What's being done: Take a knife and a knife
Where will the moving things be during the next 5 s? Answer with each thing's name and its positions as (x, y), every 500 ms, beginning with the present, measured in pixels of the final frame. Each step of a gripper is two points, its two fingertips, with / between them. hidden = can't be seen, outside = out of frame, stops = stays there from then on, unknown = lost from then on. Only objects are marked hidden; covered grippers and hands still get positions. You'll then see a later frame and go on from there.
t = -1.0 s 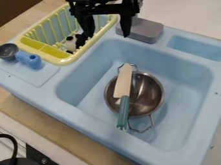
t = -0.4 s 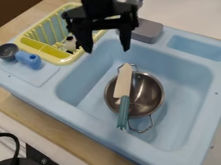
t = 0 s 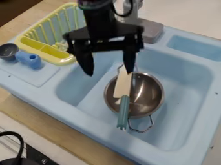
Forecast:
toy knife with teal handle: (123, 94) (123, 94) (123, 94) (123, 94) (123, 93) (123, 89) (123, 84) (133, 56) (161, 30) (184, 30) (189, 30)
black robot gripper: (90, 75)/(129, 73) (110, 102)/(149, 99) (112, 111)/(150, 108) (111, 113)/(144, 109) (112, 111)/(137, 108) (116, 108)/(133, 106) (115, 102)/(133, 101) (129, 72)/(147, 68) (164, 49)/(175, 44) (191, 48)/(198, 42) (195, 44)/(202, 39)

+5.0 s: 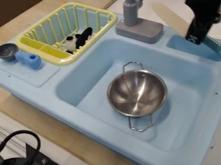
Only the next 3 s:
toy knife with teal handle: (189, 30) (183, 25) (181, 34) (179, 40) stops
black robot gripper: (195, 44)/(202, 39) (190, 39)/(197, 34) (186, 46)/(194, 41) (182, 55)/(192, 48) (174, 71)/(199, 53) (149, 80)/(181, 68) (128, 83)/(165, 78)

